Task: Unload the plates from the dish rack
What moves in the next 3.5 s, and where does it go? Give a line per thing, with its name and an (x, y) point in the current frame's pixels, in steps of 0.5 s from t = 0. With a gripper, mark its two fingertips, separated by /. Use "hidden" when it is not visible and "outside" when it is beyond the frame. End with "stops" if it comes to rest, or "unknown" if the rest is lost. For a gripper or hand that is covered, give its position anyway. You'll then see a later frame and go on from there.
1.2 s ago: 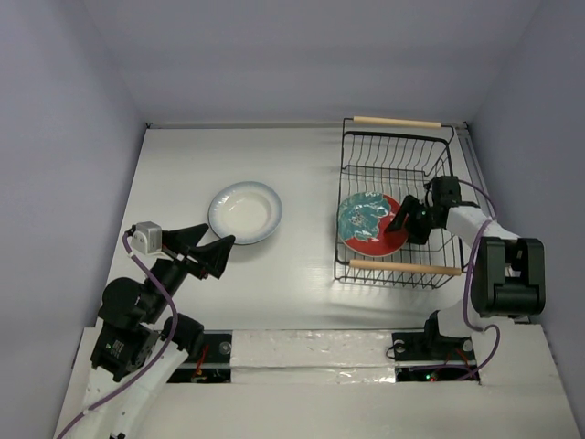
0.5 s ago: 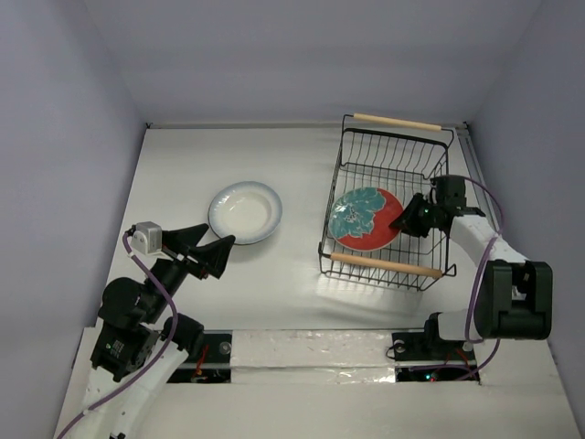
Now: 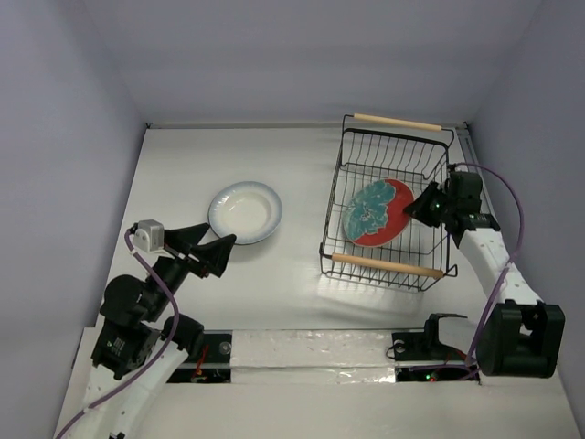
red plate with teal flower: (378, 213) (389, 181) (349, 155) (262, 176) (238, 199) (243, 207) (248, 209) (249, 209)
left gripper: (209, 224)/(236, 236) (208, 222)/(234, 233) (200, 221)/(229, 228) (194, 220)/(223, 223) stops
right gripper: (403, 210)/(407, 213) (414, 183)/(418, 188) (377, 156)/(381, 161) (290, 168)/(294, 171) (264, 190)/(268, 193) (266, 198)/(273, 202) (266, 196)/(286, 204) (271, 187)/(291, 191)

